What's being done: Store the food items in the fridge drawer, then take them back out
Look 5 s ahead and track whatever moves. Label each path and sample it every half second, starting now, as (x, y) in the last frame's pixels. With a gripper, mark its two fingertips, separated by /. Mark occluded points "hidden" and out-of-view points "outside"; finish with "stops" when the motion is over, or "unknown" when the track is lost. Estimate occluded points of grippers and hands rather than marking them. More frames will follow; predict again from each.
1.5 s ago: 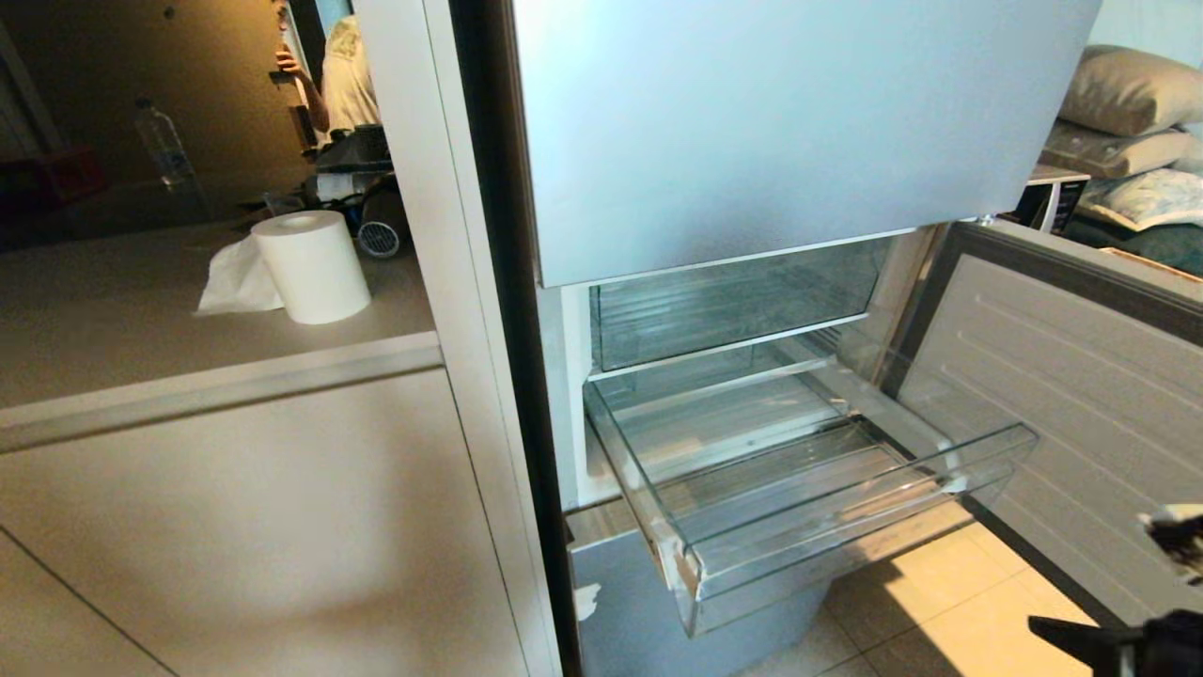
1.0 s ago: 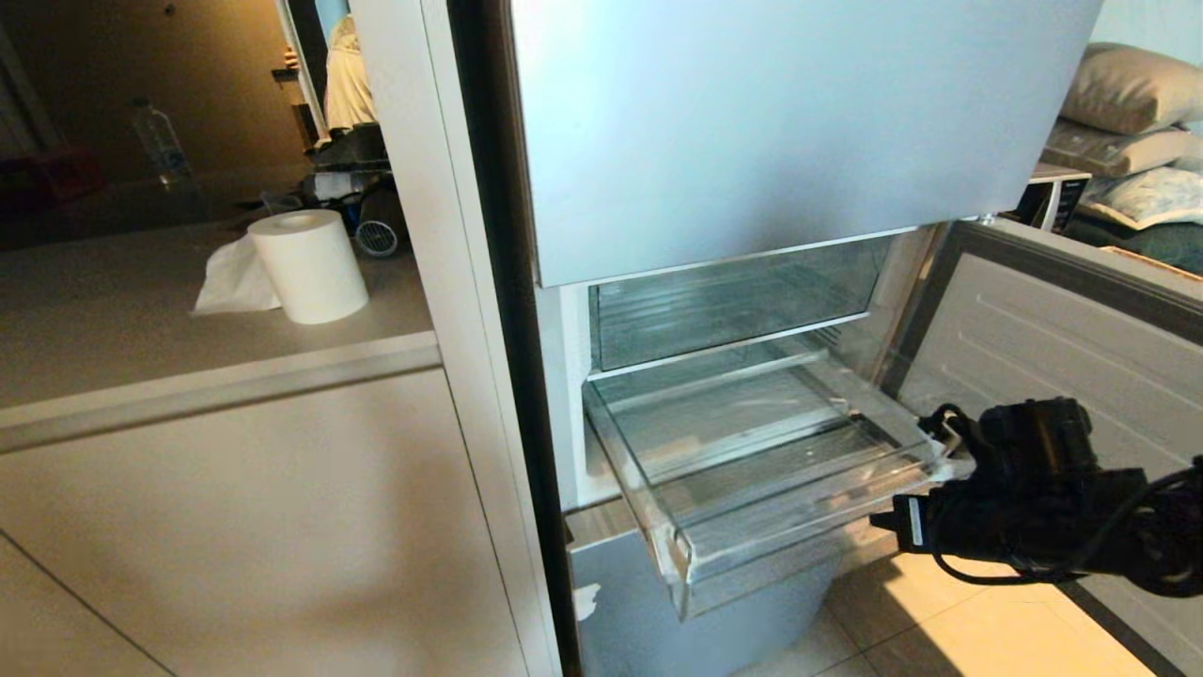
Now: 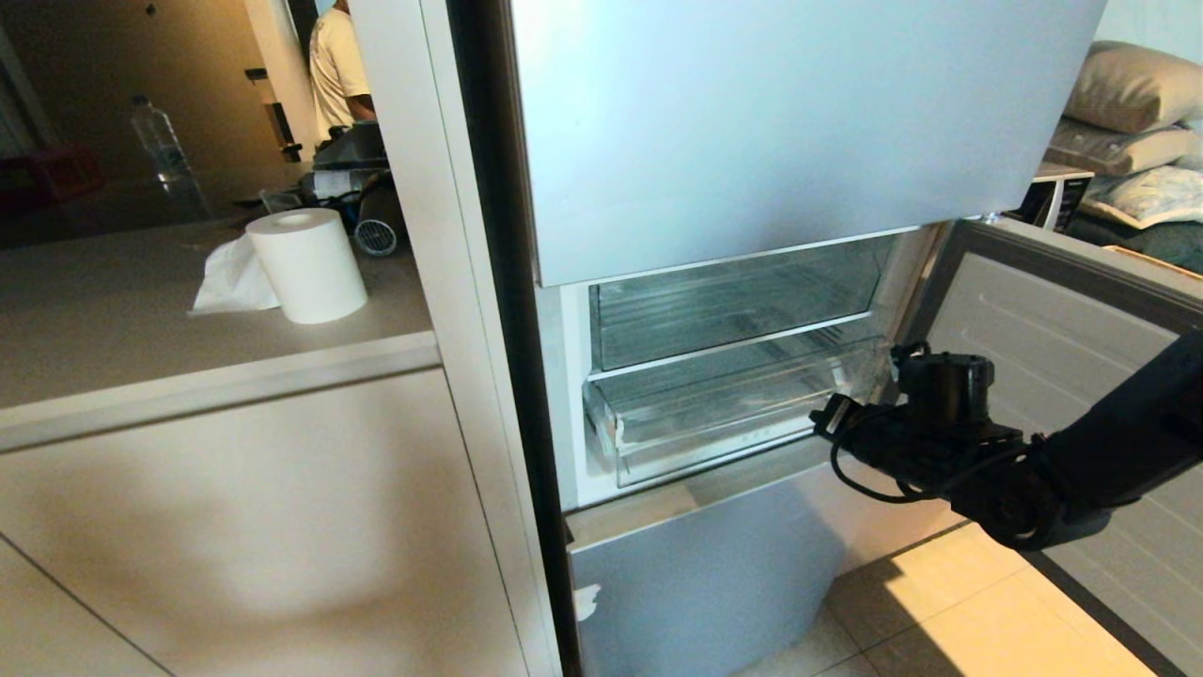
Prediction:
robot's right gripper: (808, 410)/(809, 410) (787, 409)/(788, 409) (772, 380)/(773, 380) (771, 376)/(772, 377) (768, 361)/(768, 362) (809, 382)/(810, 383) (1057, 451)/(1059, 451) outside outside stops

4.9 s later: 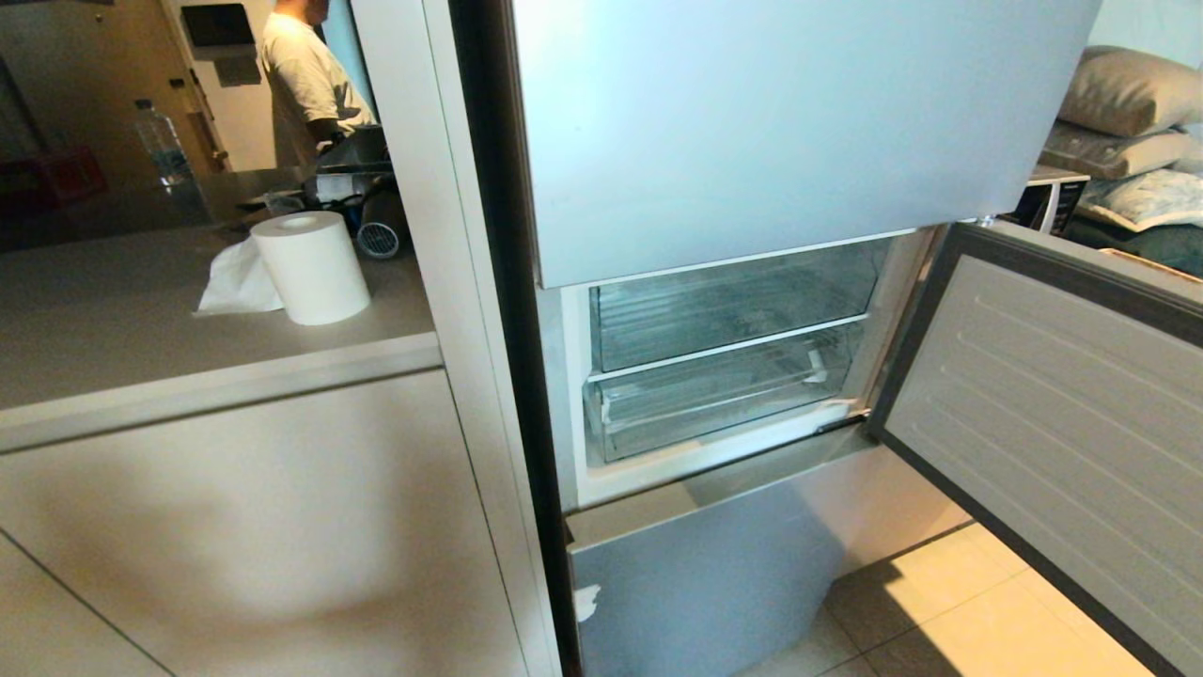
clear plastic fridge drawer: (712, 378) (664, 379) (615, 381) (570, 382) (570, 382) (573, 366) (574, 361) stops
silver fridge door with white lining: (1086, 425) (1047, 418) (1007, 411) (970, 404) (970, 404) (955, 385) (951, 379) (948, 374) stops

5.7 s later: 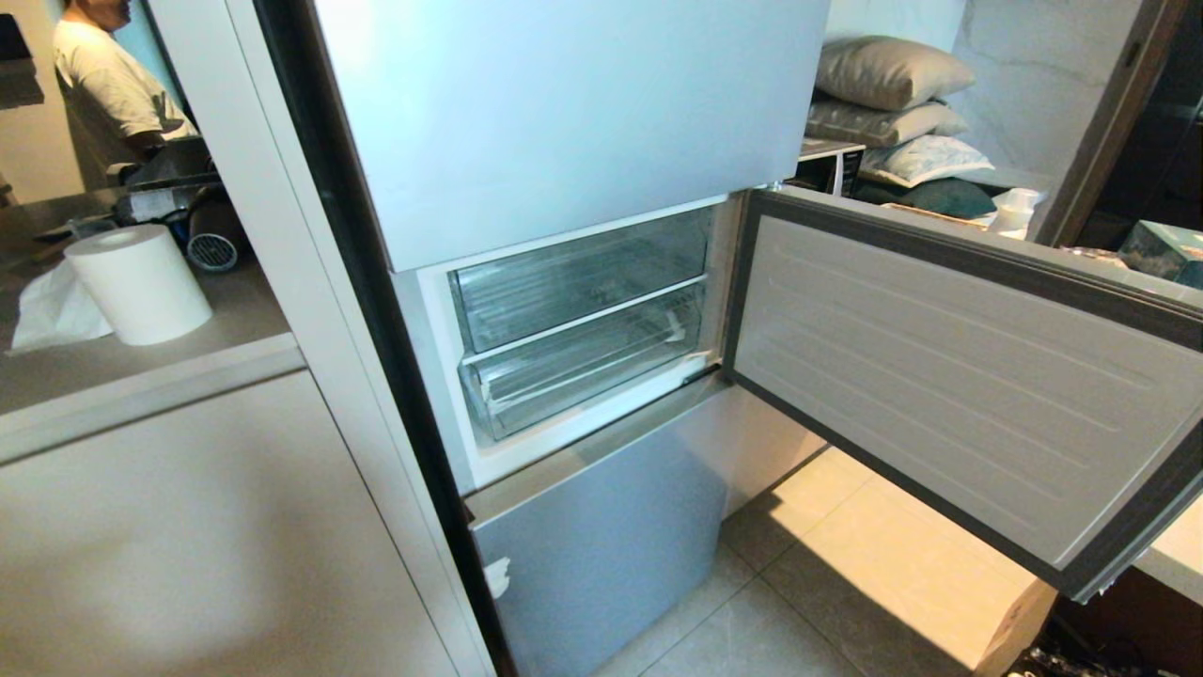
silver fridge door with white lining: (945, 370) (940, 379) (920, 406) (887, 424) (851, 430) (819, 432) (766, 423) (679, 403) (636, 379) (609, 361) (602, 353)
robot's right gripper: outside outside outside outside (1063, 352)/(1064, 353) (907, 380)/(907, 381) (802, 368)/(803, 368) (705, 333)/(706, 334) (671, 290)/(672, 291) (653, 307)/(654, 307) (639, 299)/(640, 300)

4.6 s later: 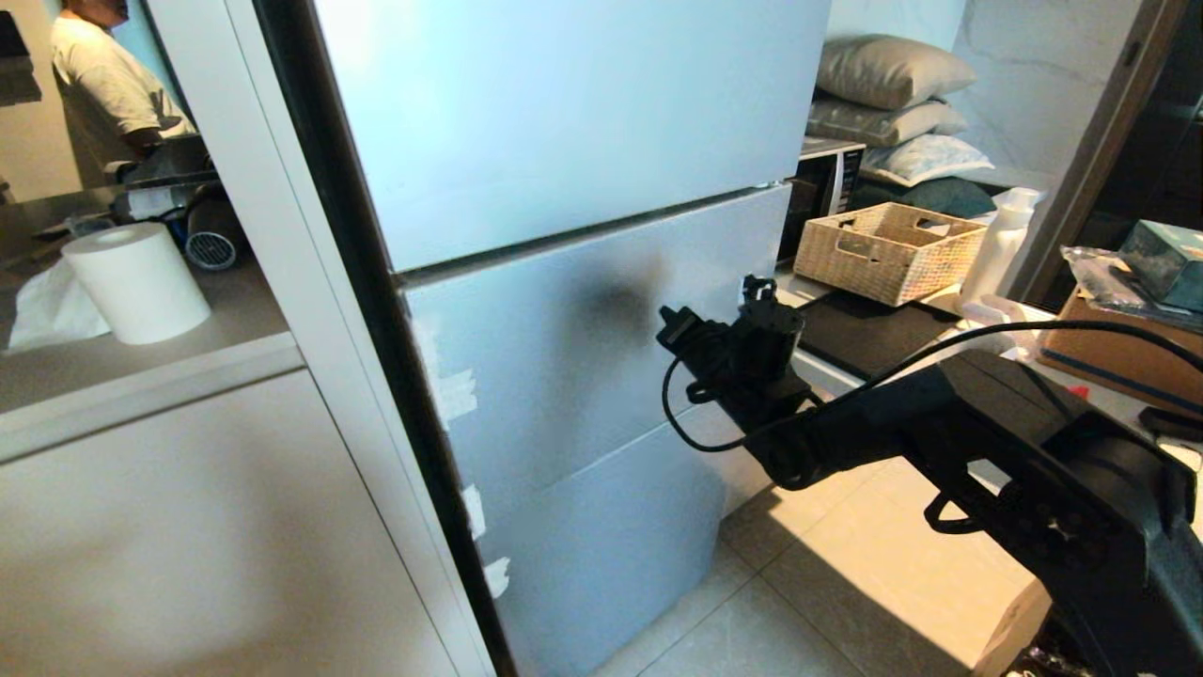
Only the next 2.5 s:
robot's right gripper: (653, 305)/(654, 305) (641, 306)/(641, 307) (745, 356)/(747, 357) (1085, 519)/(1087, 519) outside outside

